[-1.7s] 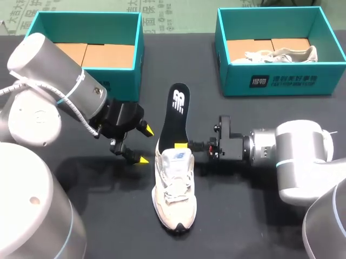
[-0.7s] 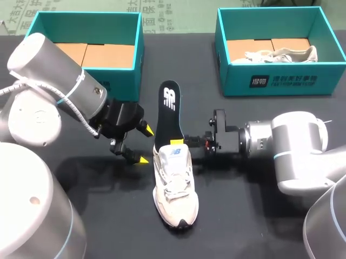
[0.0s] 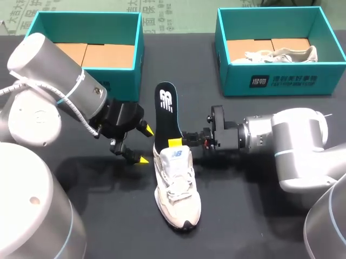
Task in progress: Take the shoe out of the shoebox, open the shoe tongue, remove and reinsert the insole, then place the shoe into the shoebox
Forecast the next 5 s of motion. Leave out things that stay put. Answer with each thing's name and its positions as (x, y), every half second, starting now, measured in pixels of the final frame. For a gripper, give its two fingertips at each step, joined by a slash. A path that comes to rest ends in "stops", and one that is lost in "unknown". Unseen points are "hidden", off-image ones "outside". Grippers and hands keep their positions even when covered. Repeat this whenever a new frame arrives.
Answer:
black insole with white logo: (170, 131) (170, 131) (170, 134) (170, 141) (170, 148) (171, 150) (172, 155) (175, 168) (174, 167) (175, 171) (176, 178)
robot's right gripper: (169, 143)/(169, 139) (167, 135)/(167, 131) (165, 131)/(165, 130) (167, 145)/(167, 145) (165, 147)/(165, 144) (163, 136)/(164, 132) (165, 136)/(166, 135) (167, 149)/(168, 148) (163, 137)/(164, 135) (165, 137)/(165, 137) (166, 149)/(166, 149)

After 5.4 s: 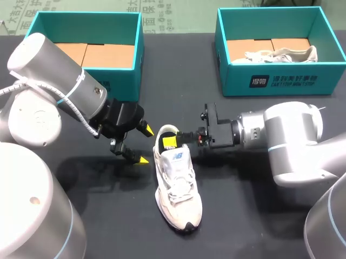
robot's left gripper: (151, 137)/(146, 161) (151, 137)/(146, 161) (151, 137)/(146, 161) (151, 137)/(146, 161) (152, 136)/(146, 160) (146, 133)/(140, 157) (131, 125)/(120, 149) (114, 109)/(98, 132) (107, 102)/(89, 125) (86, 92)/(62, 113) (76, 84)/(48, 101)
robot's right gripper: (163, 141)/(164, 138) (166, 140)/(166, 140) (166, 151)/(166, 151) (163, 143)/(165, 140) (166, 139)/(169, 136) (171, 135)/(175, 131) (185, 126)/(190, 124) (197, 115)/(200, 114) (203, 114)/(204, 114) (194, 114)/(195, 114) (186, 117)/(187, 117)

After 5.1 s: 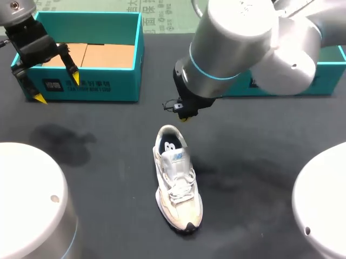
robot's left gripper: (75, 84)/(48, 101) (59, 76)/(31, 92) stops
robot's right gripper: (183, 117)/(184, 117) (166, 129)/(167, 129) (163, 137)/(164, 136) (163, 149)/(164, 148) (168, 149)/(169, 149) (167, 151)/(168, 151) (174, 155)/(175, 155) (171, 156)/(172, 156) (169, 155)/(170, 155) (174, 151)/(175, 151) (171, 163)/(179, 160)

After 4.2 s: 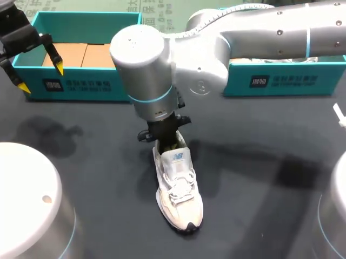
robot's right gripper: (170, 148)/(171, 148) (175, 156)/(176, 155) (164, 164)/(181, 159) (158, 163)/(187, 154) (158, 169)/(187, 160) (160, 174)/(190, 165) (164, 184)/(196, 175) (168, 173)/(180, 168) (168, 166)/(177, 163) (168, 163)/(178, 159) (170, 161)/(179, 157)

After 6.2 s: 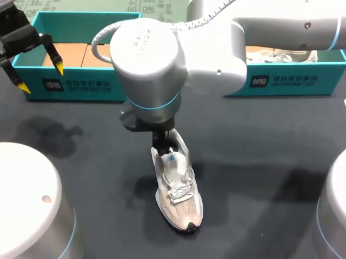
white sneaker: (178, 180) (178, 180) (178, 180) (178, 180) (178, 179) (177, 175) (190, 155) (206, 129) (221, 105) (235, 83) (250, 43)
black insole with white logo: (177, 182) (177, 182) (177, 182) (177, 182) (177, 181) (176, 178) (189, 157) hidden hidden hidden hidden
robot's right gripper: (165, 150)/(165, 120) (171, 142)/(165, 114) (173, 140)/(167, 115) (171, 145)/(166, 122) (168, 142)/(165, 129) (171, 134)/(171, 129) (187, 112)/(187, 106) (197, 106)/(197, 100) (228, 58)/(228, 52) (234, 48)/(234, 42) (252, 6)/(251, 0)

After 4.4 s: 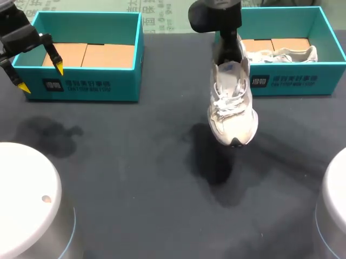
white sneaker: (232, 91) (247, 51) (256, 24) (274, 8) (295, 0) (303, 1) (294, 5) (285, 5) (281, 6) (279, 9) (279, 13)
robot's right gripper: (233, 50)/(233, 44) (250, 13)/(250, 7) outside outside outside outside outside outside outside outside (322, 9)/(328, 8)

